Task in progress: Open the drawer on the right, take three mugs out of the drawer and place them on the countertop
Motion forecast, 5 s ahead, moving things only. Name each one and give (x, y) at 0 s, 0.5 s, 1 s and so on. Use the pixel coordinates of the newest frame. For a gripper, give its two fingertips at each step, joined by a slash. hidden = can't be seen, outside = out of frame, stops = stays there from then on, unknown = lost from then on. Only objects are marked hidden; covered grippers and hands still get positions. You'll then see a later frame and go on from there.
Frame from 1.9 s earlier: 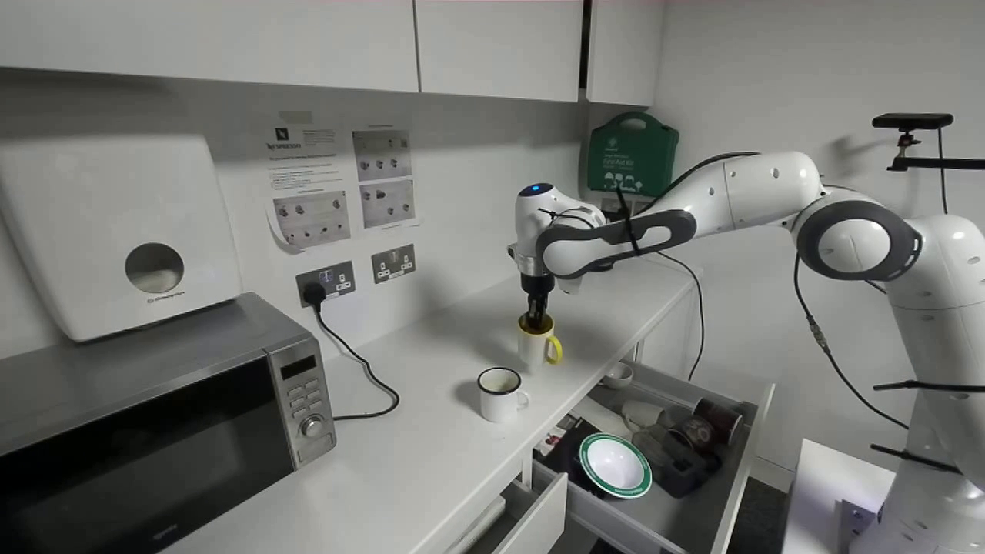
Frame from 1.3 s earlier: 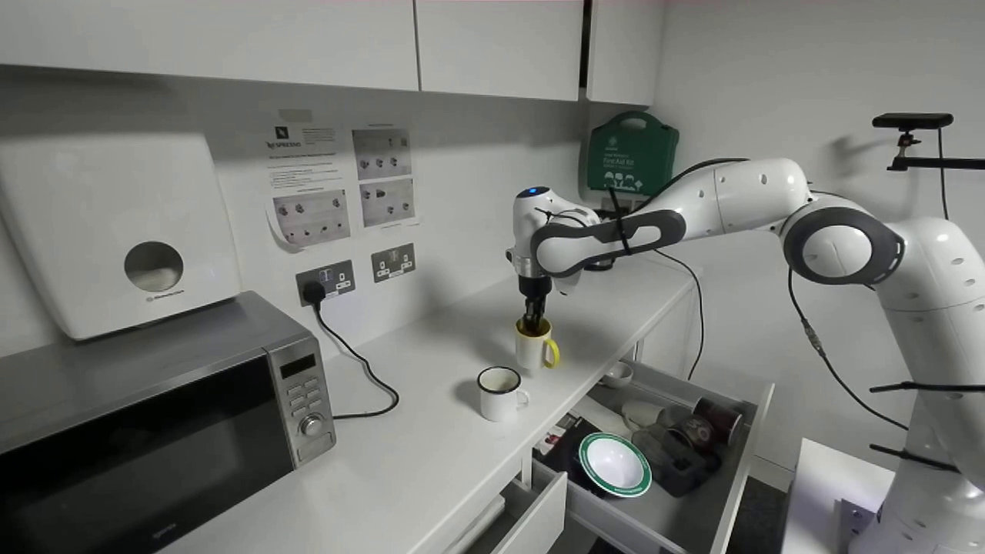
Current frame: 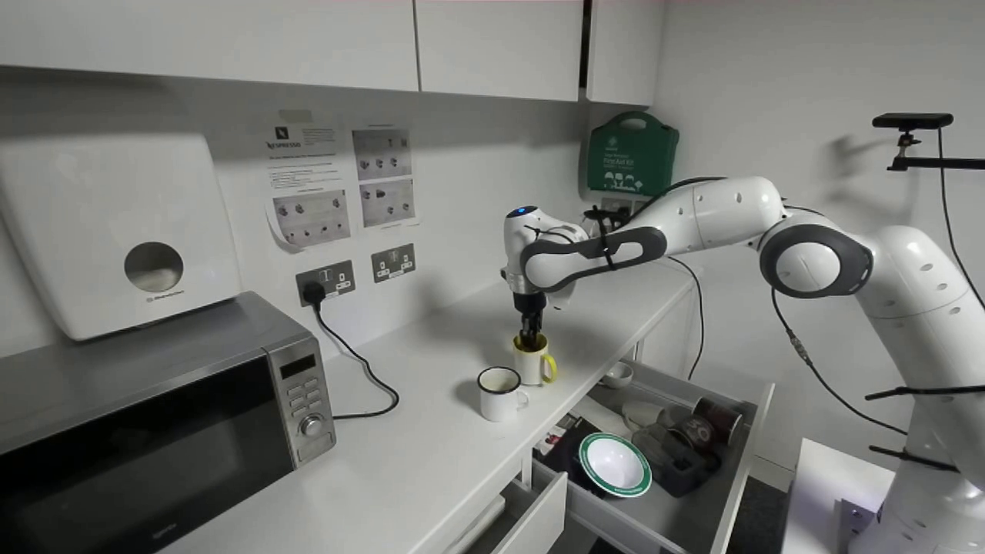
gripper: (535, 349)/(534, 352) (534, 351)/(533, 354) (534, 352)/(533, 355) (535, 339)/(529, 352) (540, 324)/(530, 342) (553, 304)/(535, 318) (580, 317)/(557, 330) (613, 331)/(589, 344) (652, 353)/(630, 368) (672, 361)/(656, 380) (667, 361)/(654, 382)

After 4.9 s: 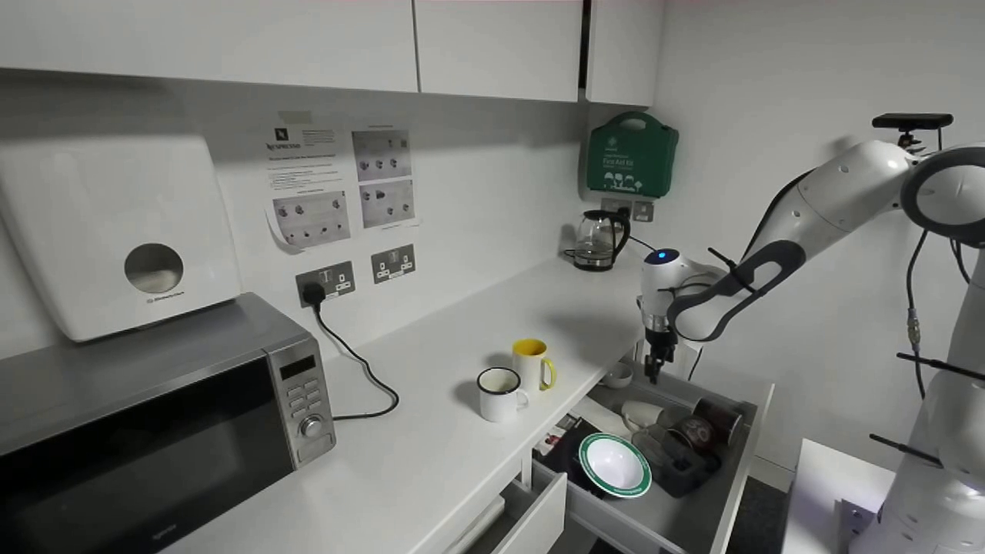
gripper: (667, 361)/(654, 382) (667, 361)/(654, 382) (667, 361)/(654, 382) (667, 361)/(654, 382) (667, 366)/(652, 386) (662, 378)/(639, 391) (661, 382)/(632, 390) (659, 397)/(628, 404) (663, 406)/(632, 413) (673, 417)/(640, 424) (675, 423)/(641, 427)

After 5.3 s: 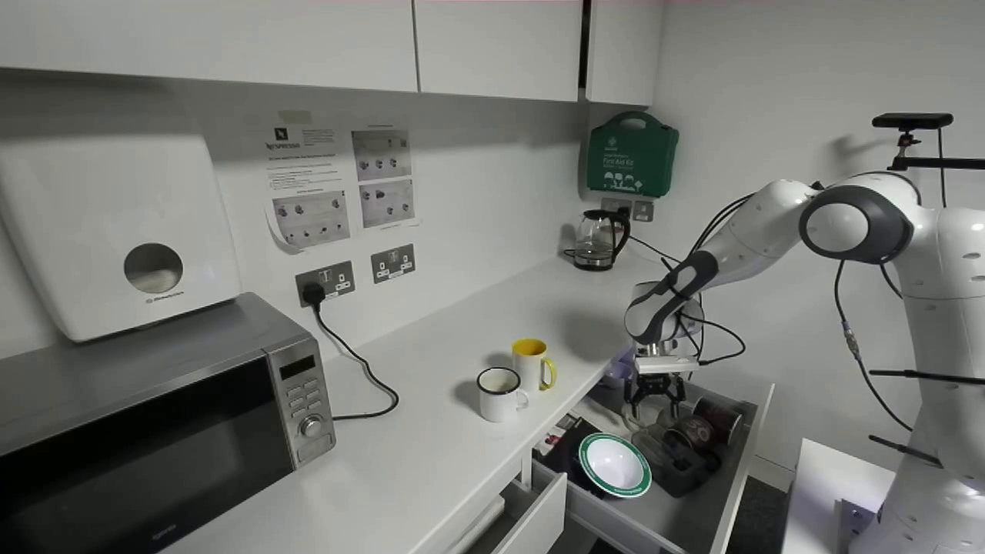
gripper: (673, 418)/(639, 419) (673, 416)/(639, 417) (673, 416)/(639, 417) (673, 417)/(639, 418) (670, 421)/(637, 422) (669, 419)/(636, 419) (667, 416)/(634, 416) (661, 415)/(629, 412) (650, 419)/(630, 415) (640, 417)/(633, 416) (636, 418)/(636, 418)

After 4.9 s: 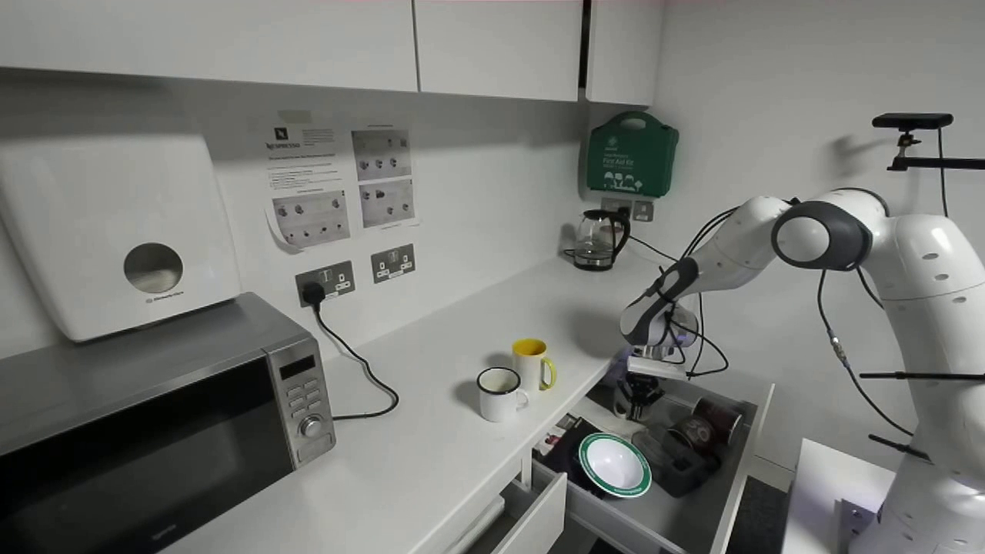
gripper: (636, 418)/(635, 418) (635, 417)/(635, 417) (641, 408)/(640, 408) (648, 403)/(648, 403) (656, 402)/(646, 399) (665, 396)/(637, 389) (665, 387)/(634, 378) (659, 394)/(629, 383) (658, 402)/(629, 388) (654, 408)/(626, 395) (651, 410)/(623, 396)

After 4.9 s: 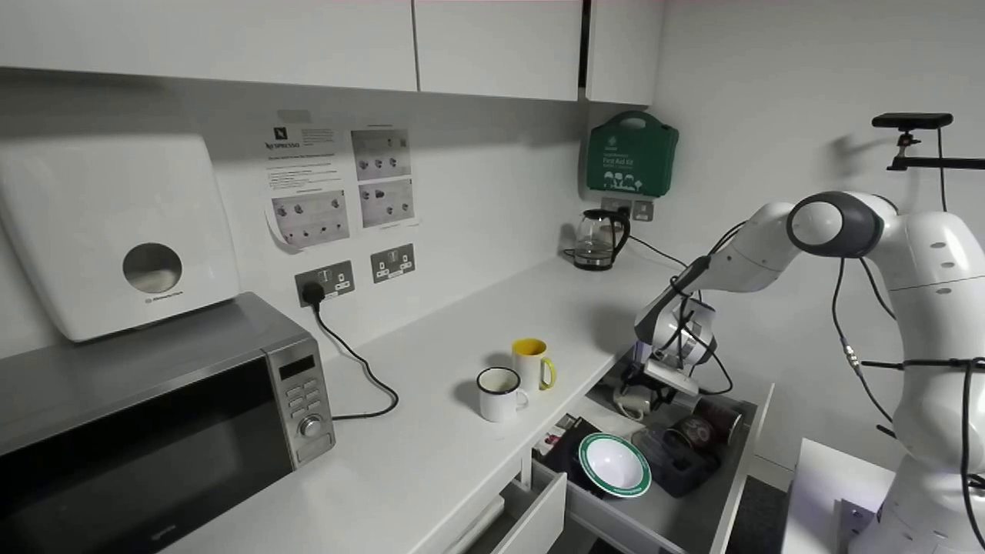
plain off-white mug: (633, 402) (633, 400) (633, 399) (633, 398) (636, 396) (639, 394) (650, 394) (675, 396) (694, 393) (698, 374) (700, 351)
gripper: (651, 409)/(623, 396) (652, 408)/(624, 395) (651, 402)/(624, 388) (646, 399)/(621, 386) (634, 393)/(623, 388) (630, 391)/(628, 389) (632, 391)/(630, 390) (671, 396)/(668, 394) (681, 395)/(678, 393) (684, 373)/(681, 372) (689, 354)/(687, 353)

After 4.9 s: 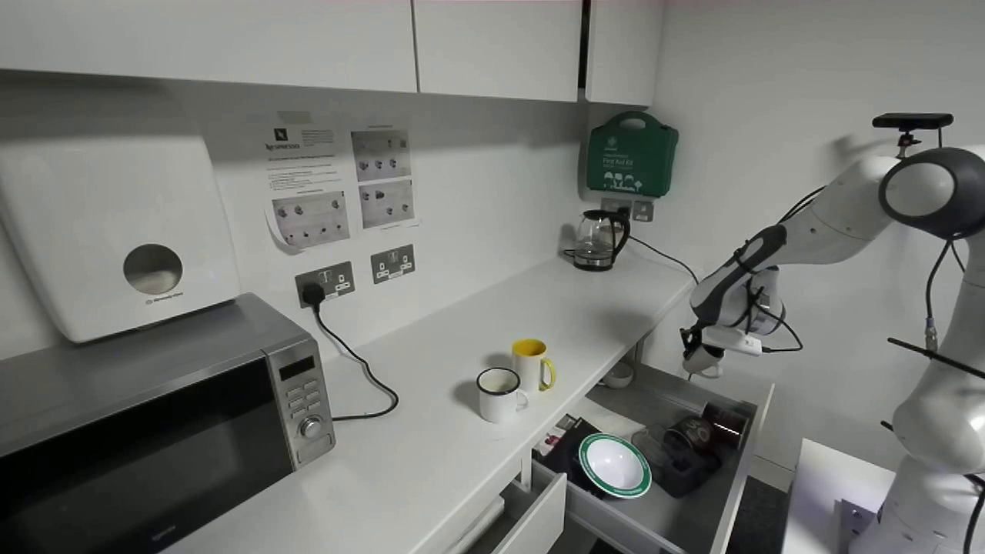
plain off-white mug: (702, 360) (694, 327) (686, 294) (666, 276) (655, 270) (653, 292) (653, 303) (653, 303) (652, 305) stops
gripper: (689, 358)/(686, 358) (687, 334)/(684, 334) (673, 294)/(670, 294) (648, 276)/(646, 277) (637, 274)/(635, 276) (636, 299)/(634, 300) (636, 308)/(634, 309) stops

